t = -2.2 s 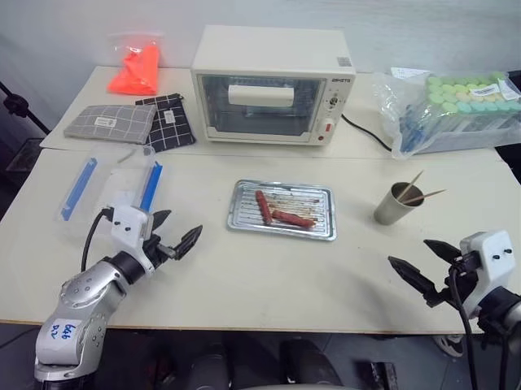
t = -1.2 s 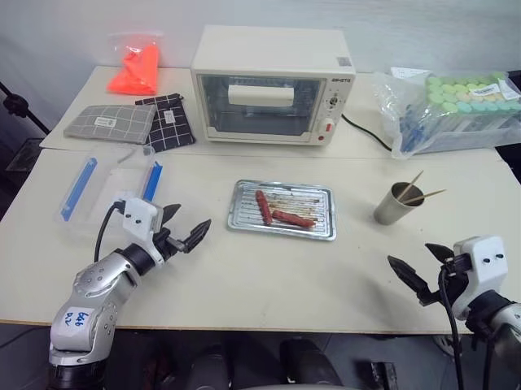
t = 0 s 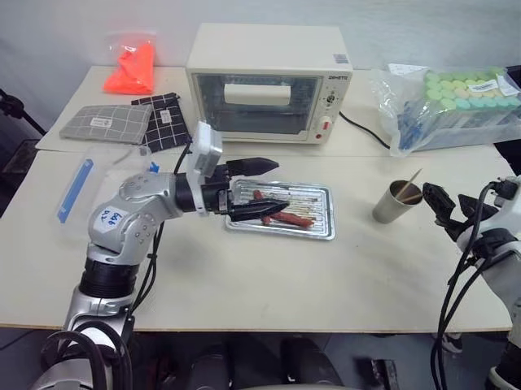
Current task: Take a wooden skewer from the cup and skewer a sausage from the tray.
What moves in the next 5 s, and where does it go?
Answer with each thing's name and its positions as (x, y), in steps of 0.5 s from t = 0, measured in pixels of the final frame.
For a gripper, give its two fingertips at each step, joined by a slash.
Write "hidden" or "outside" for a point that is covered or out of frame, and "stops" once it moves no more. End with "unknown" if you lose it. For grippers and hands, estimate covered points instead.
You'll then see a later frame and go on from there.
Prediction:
wooden skewer: (415, 199) (414, 197) (418, 185) (417, 156) (393, 137) (359, 137) (325, 137) (312, 142) (315, 142) (322, 147) (287, 144)
left gripper: (279, 165)/(290, 203) (290, 167)/(300, 208) (297, 165)/(306, 207) (301, 158)/(311, 200) (300, 151)/(312, 189) (296, 145)/(308, 177) (292, 138)/(304, 165) (295, 136)/(306, 159) (302, 144)/(309, 155) (308, 151)/(313, 158) (269, 151)/(274, 157)
right gripper: (424, 184)/(458, 195) (424, 182)/(440, 184) (436, 170)/(440, 166) (444, 130)/(448, 126) (422, 104)/(427, 100) (392, 107)/(396, 104) (361, 110)/(366, 107) (349, 115)/(353, 112) (352, 112)/(356, 108) (359, 119)/(363, 116) (351, 154)/(362, 148)

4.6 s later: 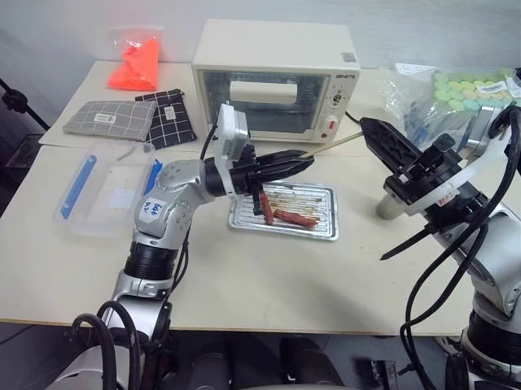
wooden skewer: (324, 148) (278, 142) (243, 150) (212, 162) (215, 158) (220, 155) (226, 156) (233, 158) (239, 198) (261, 211) (268, 212)
red sausage: (293, 219) (292, 219) (291, 218) (291, 218) (288, 218) (288, 217) (293, 216) (300, 214) (339, 218) (343, 226) (343, 224)
left gripper: (309, 153)/(314, 159) (259, 150)/(264, 156) (227, 157)/(232, 163) (199, 167)/(204, 173) (203, 164)/(209, 170) (207, 161)/(212, 167) (212, 162)/(217, 168) (217, 163)/(222, 170) (219, 195)/(223, 203) (240, 205)/(242, 214) (246, 206)/(247, 214)
right gripper: (360, 121)/(364, 118) (349, 162)/(362, 155) (318, 189)/(329, 180) (282, 213)/(287, 202) (276, 222)/(283, 207) (278, 220)/(283, 209) (283, 218)/(287, 208) (288, 217)/(292, 208) (323, 220)/(328, 209) (325, 229)/(330, 216) (323, 227)/(329, 214)

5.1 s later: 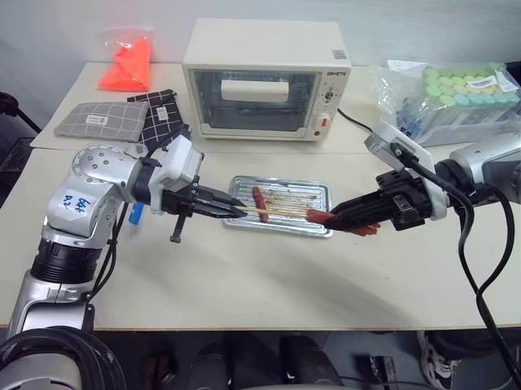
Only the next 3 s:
wooden skewer: (269, 212) (275, 209) (284, 215) (286, 217) (238, 186) (86, 165) (82, 183)
red sausage: (343, 223) (341, 222) (331, 227) (329, 228) (273, 178) (101, 136) (93, 159)
left gripper: (246, 206)/(247, 214) (252, 202)/(255, 211) (265, 207)/(266, 216) (268, 209)/(269, 218) (219, 191)/(223, 198) (81, 180)/(88, 183) (78, 197)/(85, 199)
right gripper: (323, 226)/(329, 213) (322, 225)/(327, 212) (312, 230)/(318, 215) (304, 239)/(309, 215) (309, 183)/(315, 161) (309, 148)/(319, 125) (303, 149)/(314, 125)

